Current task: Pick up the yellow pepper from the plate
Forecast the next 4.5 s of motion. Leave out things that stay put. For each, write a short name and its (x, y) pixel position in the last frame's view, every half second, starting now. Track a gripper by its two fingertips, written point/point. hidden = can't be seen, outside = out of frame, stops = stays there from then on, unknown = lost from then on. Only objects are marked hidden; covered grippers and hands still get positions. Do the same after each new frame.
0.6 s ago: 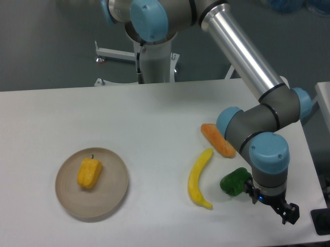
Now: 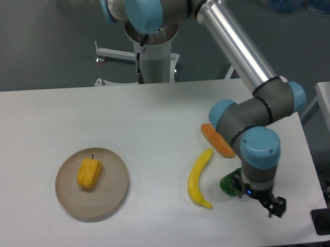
yellow bell pepper: (90, 173) (90, 173) (90, 173) (90, 173) (90, 173) (89, 173) (88, 173) (94, 173) (135, 167) (178, 153)
gripper: (274, 214)/(246, 196) (211, 190)/(182, 177) (143, 175)/(115, 165) (110, 168)/(83, 159) (102, 166)/(76, 156) (103, 169)/(77, 159) (97, 168)/(84, 163) (97, 169)/(85, 163) (142, 163)/(130, 157) (194, 146)/(182, 139)

